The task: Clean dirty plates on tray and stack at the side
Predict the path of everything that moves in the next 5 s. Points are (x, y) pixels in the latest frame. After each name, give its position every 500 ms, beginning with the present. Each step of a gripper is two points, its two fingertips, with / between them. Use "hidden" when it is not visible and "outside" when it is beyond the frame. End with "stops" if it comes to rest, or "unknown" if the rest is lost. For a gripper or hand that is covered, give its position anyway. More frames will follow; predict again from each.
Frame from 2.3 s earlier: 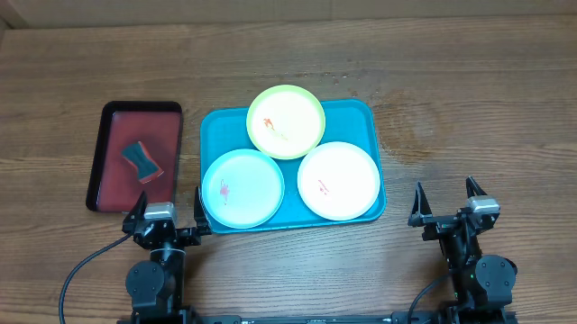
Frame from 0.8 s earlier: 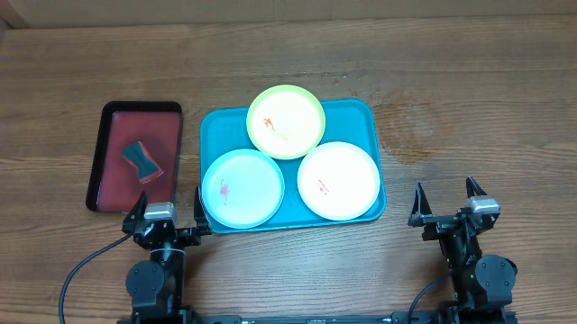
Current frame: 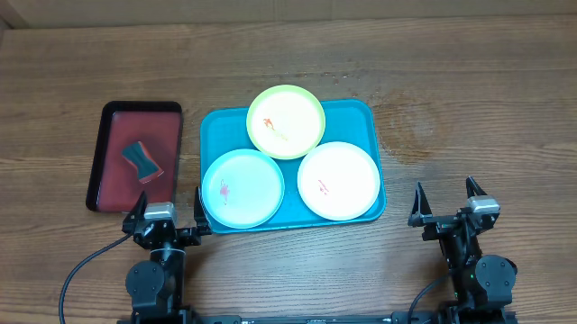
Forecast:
robot's left gripper: (147, 193)/(196, 188) (155, 176)/(208, 182) (119, 161)/(181, 162) (111, 117)/(166, 108) (93, 127)/(140, 104) (98, 146)/(135, 119) (116, 161)/(147, 137) (128, 166)/(147, 151) (123, 178)/(153, 156) (144, 177)/(151, 171) (128, 180)/(160, 155)

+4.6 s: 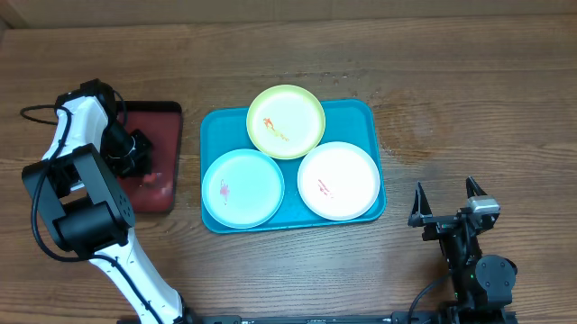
robot's left gripper: (146, 175)/(148, 173) (124, 176)/(157, 151) (128, 166)/(139, 158) (139, 185)/(158, 170) (134, 178)/(159, 159) (130, 159)/(135, 156) (126, 193)/(160, 169) (148, 182)/(148, 182) (131, 191)/(164, 166) (149, 182)/(149, 181) (127, 174)/(160, 150)

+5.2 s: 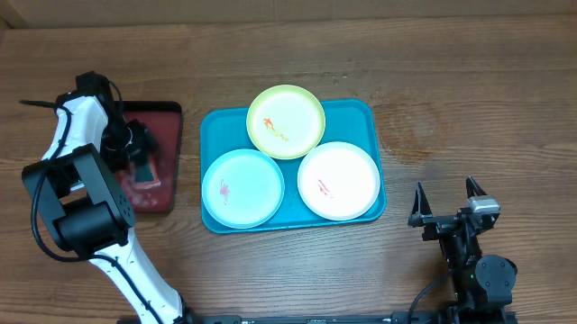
green and pink sponge: (144, 169) (145, 171) (145, 172) (140, 166) (124, 141) (135, 159) (136, 152) (137, 146) stops
robot's left gripper: (130, 166)/(151, 154) (129, 180)/(162, 161) (138, 180)/(156, 170) (142, 172)/(142, 172) (121, 134)/(121, 134) (134, 152)/(134, 152) (147, 148)/(147, 148) (134, 133)/(134, 133) stops
robot's right gripper: (418, 183)/(467, 179) (418, 183)/(467, 179) (418, 183)/(467, 179) (418, 183)/(467, 179) (418, 183)/(467, 179) (418, 183)/(467, 179) (419, 180)/(468, 173) (426, 177)/(481, 159) (395, 112)/(432, 80) (300, 112)/(322, 107) (269, 162)/(285, 156)

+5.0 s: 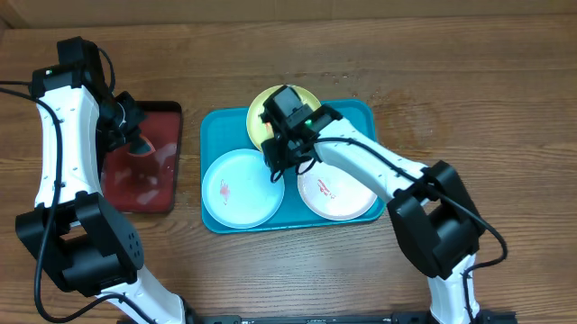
green and pink sponge: (139, 144) (139, 144) (144, 143) (173, 141) (207, 143) (224, 159) (231, 180) (219, 184) (235, 168) (242, 176) (219, 175)
light blue plate: (243, 188) (243, 188) (243, 188) (243, 188) (242, 187) (241, 183) (241, 179) stops
robot's left gripper: (136, 136)/(136, 136) (136, 136)/(136, 136) (137, 137)/(137, 137) (177, 138)/(177, 138) (205, 138)/(205, 138) (227, 157)/(227, 157) (241, 175)/(241, 175) (205, 179)/(205, 179) (239, 159)/(239, 159) (245, 172)/(245, 171) (212, 161)/(212, 161)
robot's right gripper: (269, 162)/(285, 156) (274, 168)/(289, 164) (275, 177)/(282, 175) (277, 171)/(280, 170) stops

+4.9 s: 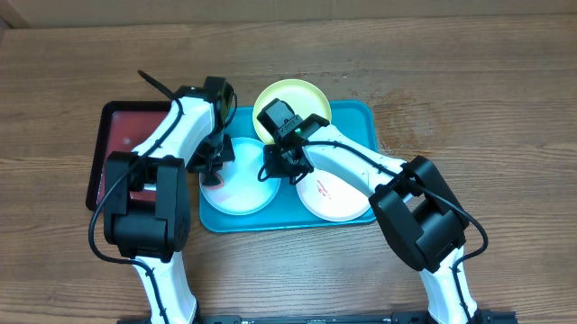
green and pink sponge: (212, 176) (247, 173) (221, 190) (197, 149) (168, 142) (134, 149) stops
light blue plate: (240, 176) (241, 176) (241, 177) (240, 175) (234, 151) (221, 117) (248, 103) (316, 107) (384, 110) (439, 113) (437, 117)
robot's left gripper: (208, 168)/(208, 168) (251, 169)/(251, 169) (216, 188)/(216, 188) (193, 137)/(194, 137) (151, 139)/(152, 139) (130, 146)/(130, 146) stops
robot's right gripper: (281, 170)/(281, 170) (281, 170)/(281, 170) (281, 170)/(282, 170) (281, 169)/(281, 169) (274, 124)/(274, 124) (253, 100)/(253, 100) (257, 93)/(257, 93) (303, 83)/(303, 83) (456, 107)/(456, 107) (472, 135)/(472, 135) (452, 89)/(476, 104)

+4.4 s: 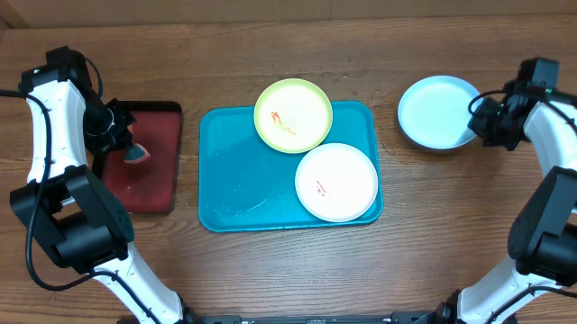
green and pink sponge: (134, 149) (135, 149) (136, 149) (136, 149) (136, 149) (136, 149) (140, 147) (157, 138) (199, 132) (155, 146) (149, 159)
light blue plate: (439, 112) (438, 116) (436, 120) stops
yellow-green plate: (293, 115) (293, 115) (293, 115) (293, 115) (288, 118) (267, 131) (253, 148) stops
robot's left gripper: (130, 145)/(130, 145) (131, 145)/(131, 145) (132, 145)/(132, 145) (132, 145)/(133, 145) (132, 145)/(132, 145) (132, 145)/(133, 145) (133, 145)/(133, 145) (151, 136)/(151, 136) (205, 123)/(205, 123) (142, 136)/(143, 136) (148, 156)/(148, 156)
robot's right gripper: (475, 130)/(475, 130) (459, 121)/(478, 134) (351, 71)/(373, 71) (319, 93)/(338, 88) (325, 102)/(328, 101) (297, 123)/(297, 123) (286, 136)/(296, 133) (290, 135)/(290, 135) stops

